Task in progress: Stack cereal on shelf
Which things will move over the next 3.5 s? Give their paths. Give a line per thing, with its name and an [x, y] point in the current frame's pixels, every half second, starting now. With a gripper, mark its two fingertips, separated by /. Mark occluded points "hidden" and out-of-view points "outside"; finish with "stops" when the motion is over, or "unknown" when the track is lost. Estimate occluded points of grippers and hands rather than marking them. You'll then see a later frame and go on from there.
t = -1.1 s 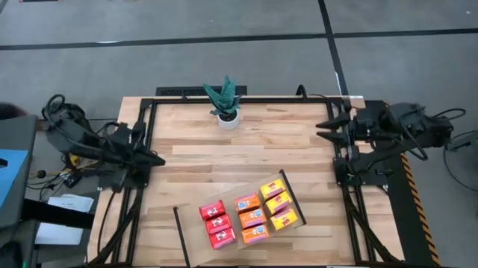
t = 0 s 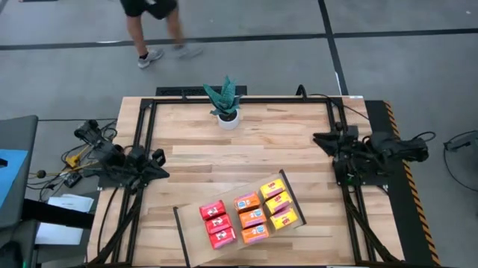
robot's left gripper: [168, 176]/[168, 176] [179, 179]/[178, 179] stops
robot's right gripper: [313, 140]/[313, 135] [302, 149]/[302, 144] [300, 152]/[301, 147] stops

